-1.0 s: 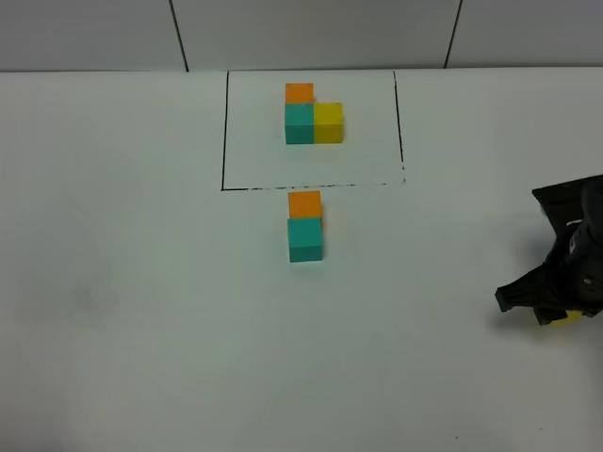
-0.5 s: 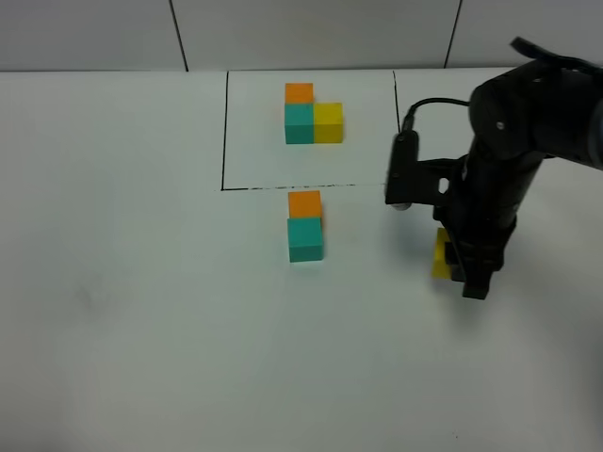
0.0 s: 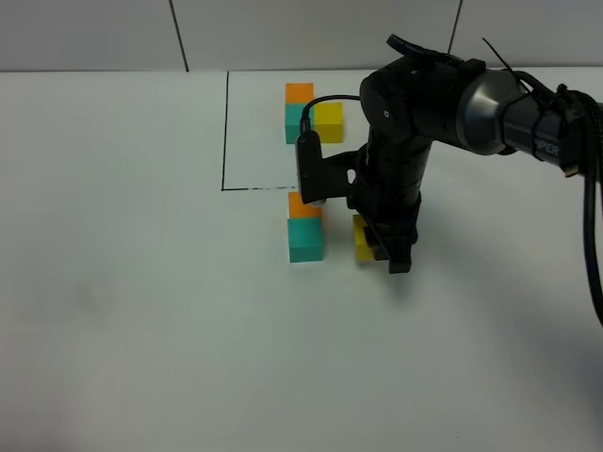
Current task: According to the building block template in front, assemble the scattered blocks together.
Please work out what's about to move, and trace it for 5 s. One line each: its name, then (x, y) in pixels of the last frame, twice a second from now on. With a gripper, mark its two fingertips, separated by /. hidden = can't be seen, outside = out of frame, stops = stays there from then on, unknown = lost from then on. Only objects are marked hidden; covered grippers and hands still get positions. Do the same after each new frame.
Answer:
yellow block: (370, 237) (359, 238) (349, 238) (343, 238) (338, 239) stops
black robot gripper: (381, 256)/(377, 224) (368, 257)/(365, 225) (358, 258)/(355, 225) (352, 259)/(349, 225) (347, 260)/(344, 227) (346, 262)/(343, 228) (344, 263)/(342, 229) (353, 255)/(350, 212) (475, 216)/(478, 187) outside outside

